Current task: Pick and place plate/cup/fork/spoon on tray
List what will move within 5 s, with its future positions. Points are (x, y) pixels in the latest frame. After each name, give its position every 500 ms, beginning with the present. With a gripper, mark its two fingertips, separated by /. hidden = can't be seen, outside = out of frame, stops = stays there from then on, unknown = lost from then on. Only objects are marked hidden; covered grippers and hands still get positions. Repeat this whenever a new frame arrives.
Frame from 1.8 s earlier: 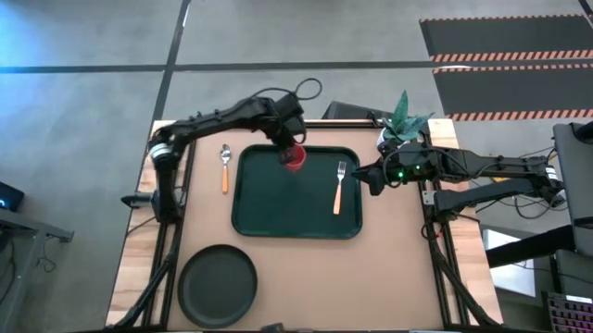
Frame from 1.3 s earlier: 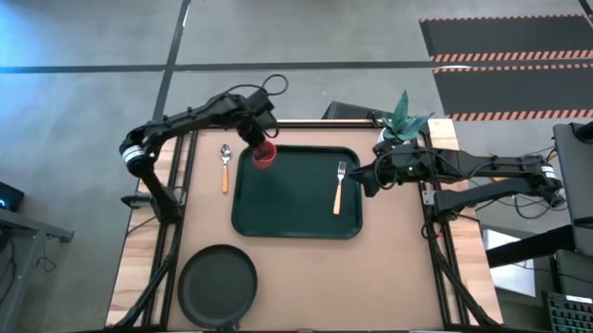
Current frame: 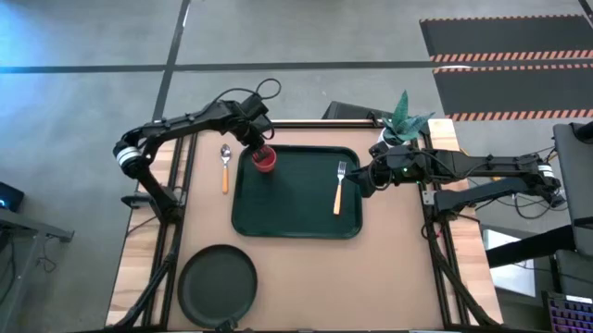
spoon with orange handle: (225, 168) (225, 168) (225, 168) (225, 168) (225, 168) (225, 168) (227, 168) (226, 161) (221, 144) (232, 124) (251, 129)
robot's left gripper: (263, 145)/(263, 146) (263, 141)/(264, 143) (234, 141)/(236, 143) (224, 162)/(226, 163) (224, 167)/(228, 168) (226, 167)/(237, 169) (227, 174)/(236, 176) (232, 170)/(233, 171) (220, 148)/(222, 148) (235, 129)/(236, 129) (250, 136)/(251, 136)
robot's right gripper: (346, 175)/(350, 172) (346, 175)/(350, 172) (346, 177)/(350, 173) (346, 182)/(349, 177) (347, 190)/(349, 185) (347, 190)/(349, 185) (347, 190)/(349, 185) (347, 190)/(349, 185) (347, 187)/(349, 182) (315, 192)/(316, 190) (282, 183)/(284, 175)

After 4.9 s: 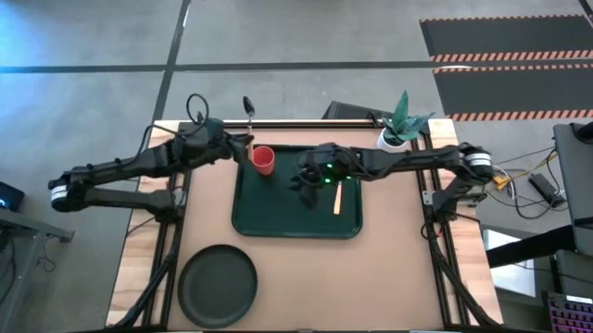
spoon with orange handle: (250, 128) (253, 134) (255, 137) (256, 136) (256, 137) (256, 140) (263, 145) (292, 142) (314, 150) (325, 171) (329, 182)
robot's left gripper: (249, 133)/(250, 134) (253, 141)/(254, 142) (253, 142)/(254, 143) (254, 140)/(255, 141) (258, 138)/(259, 139) (259, 141)/(260, 142) (259, 142)/(259, 142) (258, 141)/(258, 141) (253, 137)/(253, 137) (250, 138)/(250, 138) (248, 141)/(248, 141)
robot's right gripper: (289, 185)/(291, 179) (267, 170)/(270, 160) (254, 160)/(259, 149) (256, 161)/(260, 150) (252, 159)/(256, 148) (253, 154)/(256, 147) (258, 149)/(258, 149) (297, 135)/(297, 135) (315, 171)/(315, 171) (310, 190)/(310, 190) (315, 197)/(315, 197)

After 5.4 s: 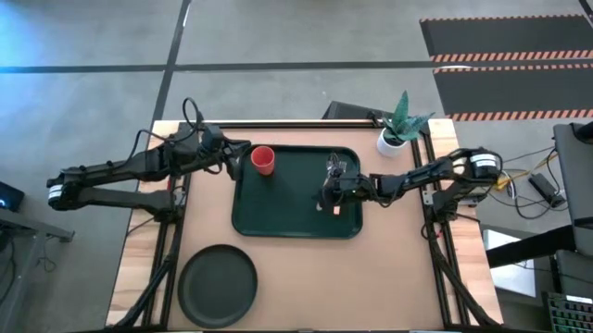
spoon with orange handle: (326, 182) (320, 191) (323, 191) (325, 192) (326, 193) (328, 194) (329, 195) (326, 196) (320, 199) (317, 205) (317, 206)
robot's right gripper: (312, 197)/(312, 197) (307, 206)/(307, 206) (311, 207)/(311, 207) (314, 209)/(314, 209) (316, 211)/(316, 211) (317, 211)/(317, 211) (320, 213)/(320, 213) (319, 213)/(320, 213) (314, 212)/(316, 212) (316, 218)/(320, 217) (324, 221)/(332, 218)

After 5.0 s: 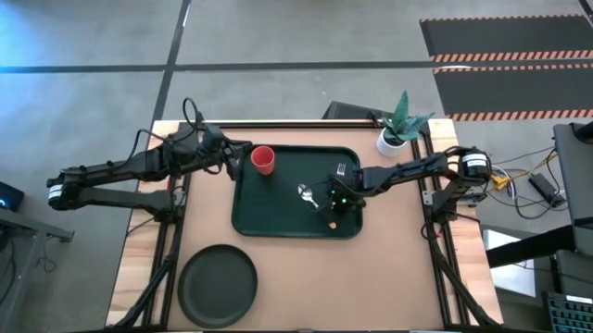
spoon with orange handle: (317, 206) (317, 206) (317, 206) (318, 206) (321, 200) (323, 197) stops
robot's right gripper: (324, 221)/(332, 218) (313, 205)/(318, 201) (301, 202)/(301, 202) (296, 203)/(296, 203) (306, 185)/(306, 185) (314, 180)/(314, 180) (321, 170)/(321, 170) (332, 193)/(332, 193) (329, 201)/(329, 201) (329, 205)/(329, 205) (331, 206)/(331, 206)

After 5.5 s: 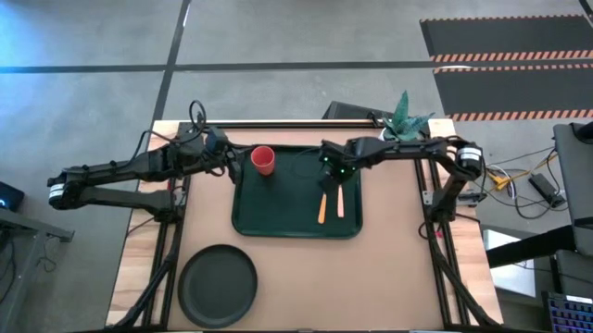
robot's right gripper: (334, 177)/(334, 177) (341, 185)/(341, 184) (336, 178)/(336, 178) (339, 175)/(339, 175) (339, 183)/(339, 183) (338, 186)/(338, 186) (322, 183)/(322, 183) (317, 195)/(317, 195) (319, 195)/(319, 195) (321, 197)/(321, 197) (317, 181)/(318, 181)

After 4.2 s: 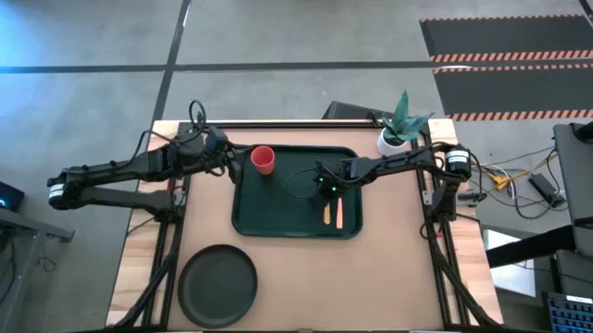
robot's left gripper: (251, 146)/(251, 146) (251, 146)/(251, 146) (251, 146)/(251, 146) (251, 146)/(251, 146) (251, 146)/(251, 146) (251, 146)/(251, 146) (251, 146)/(251, 146) (254, 159)/(254, 159) (260, 199)/(257, 207) (248, 228)/(247, 234) (216, 239)/(219, 245)
robot's right gripper: (321, 196)/(321, 196) (319, 192)/(319, 192) (319, 176)/(319, 176) (313, 174)/(313, 174) (318, 178)/(318, 178) (321, 179)/(321, 179) (319, 177)/(319, 177) (297, 167)/(297, 167) (295, 142)/(295, 142) (316, 130)/(316, 130) (337, 137)/(337, 137)

